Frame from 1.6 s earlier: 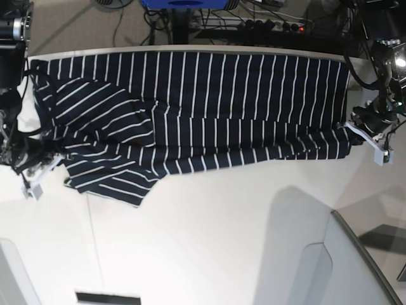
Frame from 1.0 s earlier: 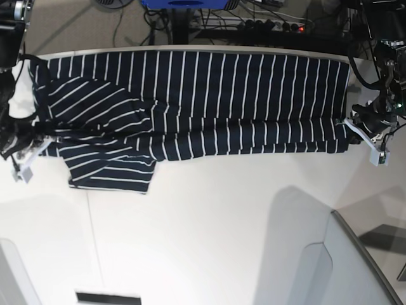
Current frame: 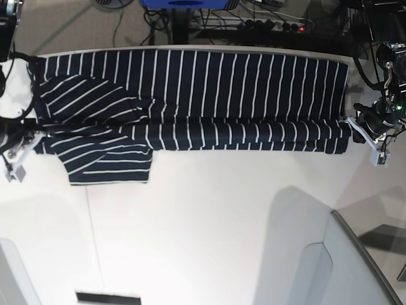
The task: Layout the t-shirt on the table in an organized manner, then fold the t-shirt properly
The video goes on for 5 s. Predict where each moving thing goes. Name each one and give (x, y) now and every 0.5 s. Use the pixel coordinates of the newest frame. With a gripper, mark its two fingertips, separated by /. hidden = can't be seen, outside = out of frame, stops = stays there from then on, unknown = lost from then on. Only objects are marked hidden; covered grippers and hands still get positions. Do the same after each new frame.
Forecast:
robot's left gripper: (358, 139)/(357, 139) (355, 137)/(354, 137) (349, 130)/(348, 130) (339, 124)/(338, 124) (339, 121)/(338, 121) (388, 146)/(357, 146) (399, 118)/(372, 123) (404, 116)/(377, 121) (401, 109)/(374, 115) (384, 125)/(356, 128) (384, 128)/(356, 131)
robot's right gripper: (47, 141)/(47, 141) (58, 125)/(58, 125) (47, 123)/(47, 123) (55, 116)/(55, 116) (59, 116)/(50, 115) (48, 167)/(31, 163) (77, 178)/(60, 174) (80, 176)/(79, 176) (75, 172)/(74, 172) (88, 122)/(87, 122) (98, 78)/(97, 78)

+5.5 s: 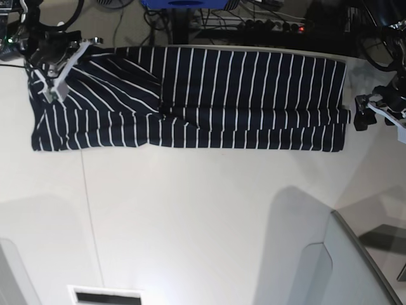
navy striped t-shirt: (187, 99) (187, 99) (187, 99) (187, 99) (187, 99) (206, 104) (223, 109) (213, 109) (210, 109) (206, 108) (205, 107)
robot's left gripper: (385, 123)/(359, 128) (387, 127)/(360, 132) (383, 124)/(357, 128) (364, 113)/(342, 121) (332, 117)/(323, 119) (347, 126)/(346, 127) (342, 135)/(340, 135) (289, 140)/(287, 140) (255, 136)/(253, 135) (247, 132)/(245, 131) (253, 157)/(225, 143)
robot's right gripper: (93, 61)/(93, 61) (92, 102)/(91, 102) (98, 129)/(71, 132) (96, 121)/(69, 124) (96, 117)/(69, 120) (97, 115)/(70, 117) (97, 112)/(71, 115) (97, 112)/(70, 115) (97, 113)/(70, 115) (97, 114)/(70, 116) (97, 117)/(70, 119)

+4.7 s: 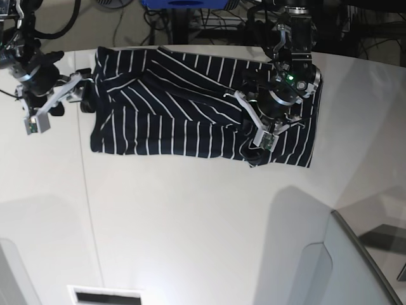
robot's left gripper: (249, 134)/(243, 132) (234, 153)/(207, 136) (312, 135)/(312, 135) (376, 96)/(376, 96) (380, 91)/(380, 91) (370, 97)/(370, 97) (356, 109)/(356, 109) (360, 110)/(360, 110) (348, 119)/(348, 119) (312, 118)/(312, 118) (287, 122)/(287, 122)
robot's right gripper: (97, 114)/(70, 116) (97, 117)/(70, 119) (113, 126)/(87, 130) (233, 159)/(232, 159) (256, 150)/(256, 150) (217, 143)/(217, 143) (119, 152)/(109, 151) (102, 109)/(79, 107) (144, 105)/(121, 106) (141, 110)/(127, 109) (129, 115)/(128, 115)

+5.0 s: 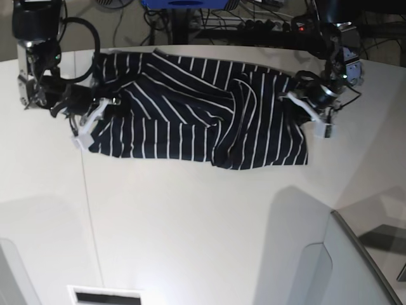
navy striped t-shirt: (199, 111) (178, 126) (207, 128) (216, 128) (220, 128) (222, 128) (222, 128) (221, 129) (221, 129) (223, 128) (225, 126)
robot's left gripper: (287, 122)/(287, 122) (263, 127)/(263, 127) (250, 128)/(250, 128) (258, 127)/(258, 127) (295, 132)/(295, 132) (277, 131)/(276, 131) (314, 137)/(313, 137) (381, 113)/(381, 113) (379, 95)/(379, 95) (352, 98)/(352, 98) (315, 132)/(315, 132)
robot's right gripper: (129, 115)/(128, 115) (114, 140)/(112, 140) (199, 146)/(197, 146) (224, 146)/(222, 146) (230, 148)/(228, 148) (233, 146)/(230, 146) (271, 142)/(242, 150) (291, 140)/(267, 153) (223, 108)/(222, 109) (226, 101)/(225, 101) (215, 101)/(215, 101)

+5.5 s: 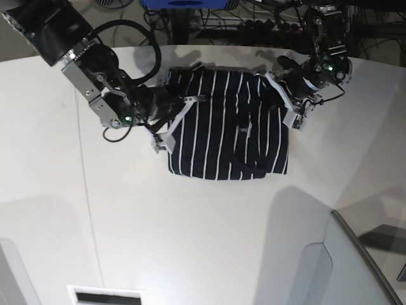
navy striped t-shirt: (227, 124) (230, 124) (230, 124) (225, 124) (204, 133) (184, 139) (181, 140) (182, 139) (178, 135) (172, 130) (168, 126)
robot's left gripper: (266, 105)/(266, 105) (330, 128)/(330, 128) (299, 65)/(299, 65) (290, 109)/(290, 109) (259, 164)/(259, 164) (213, 191)/(213, 191) (210, 232)/(210, 232) (299, 157)/(299, 157) (320, 127)/(320, 127) stops
robot's right gripper: (185, 103)/(185, 103) (200, 132)/(200, 132) (181, 194)/(181, 194) (183, 164)/(183, 164) (144, 155)/(143, 155) (124, 131)/(124, 131) (112, 141)/(112, 141) (151, 151)/(151, 151) (139, 139)/(139, 139) (129, 117)/(129, 117) (127, 116)/(127, 116)

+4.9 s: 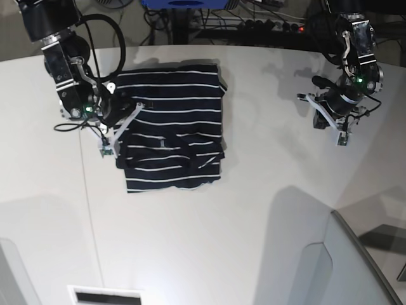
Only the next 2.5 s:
robot's left gripper: (317, 126)/(317, 126) (321, 119)/(321, 119) (313, 66)/(313, 66) (281, 2)/(281, 2) outside (252, 12)/(252, 12)
robot's right gripper: (128, 115)/(128, 115) (83, 148)/(83, 147) (45, 79)/(45, 79) outside outside (136, 4)/(136, 4)

